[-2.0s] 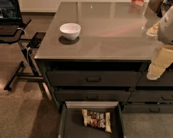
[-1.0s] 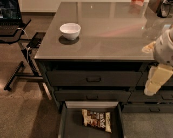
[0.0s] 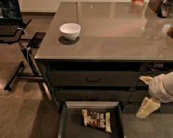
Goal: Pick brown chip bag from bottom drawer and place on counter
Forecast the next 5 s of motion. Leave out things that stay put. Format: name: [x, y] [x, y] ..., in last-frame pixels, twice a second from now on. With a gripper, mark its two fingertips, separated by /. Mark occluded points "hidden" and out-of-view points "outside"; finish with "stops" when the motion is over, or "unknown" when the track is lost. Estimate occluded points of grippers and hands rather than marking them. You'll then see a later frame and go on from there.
white gripper with yellow fingers: [140, 78]/[139, 116] [138, 77]/[136, 115] [137, 77]/[134, 113] [131, 83]/[127, 116] [125, 89]/[119, 118] [123, 91]/[117, 120] [118, 94]/[112, 121] [114, 99]/[108, 124] [111, 102]/[105, 126] [107, 104]/[103, 130] [106, 106]/[103, 130]

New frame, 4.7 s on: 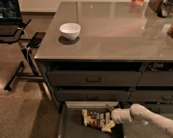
white gripper with yellow fingers: [106, 105]/[102, 130] [107, 106]/[103, 130] [105, 108]/[102, 132] [103, 110]/[99, 133] [101, 112]/[97, 134] [99, 112]/[95, 134] [98, 114]/[95, 131] [97, 117]/[94, 127] [96, 119]/[95, 125] [95, 120]/[95, 123] [96, 120]/[96, 122]

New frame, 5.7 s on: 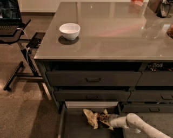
brown chip bag: [99, 119] [104, 114] [108, 110] [110, 106] [111, 102] [113, 96] [116, 87] [118, 75] [116, 64] [116, 56] [116, 38]
white gripper with yellow fingers: [99, 118]/[99, 120] [104, 113]/[103, 115] [108, 108]/[108, 109] [110, 103]/[110, 105] [111, 99]/[111, 101] [115, 93]/[115, 95] [118, 83]/[118, 86] [121, 72]/[121, 75] [121, 62]/[121, 64] [121, 54]/[121, 57] [121, 36]/[121, 39]

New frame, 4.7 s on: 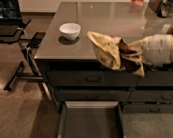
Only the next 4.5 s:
brown chip bag: [116, 54] [115, 31] [111, 19] [109, 14] [111, 15] [110, 22] [107, 28] [106, 30] [105, 30] [104, 31]
white gripper with yellow fingers: [121, 52]/[121, 55] [120, 29]/[120, 32] [114, 17]/[114, 20] [110, 12]/[110, 15] [111, 13]/[112, 16] [110, 20]/[111, 22] [108, 25]/[109, 27] [106, 26]/[107, 29] [106, 27]/[106, 30] [106, 22]/[106, 37]

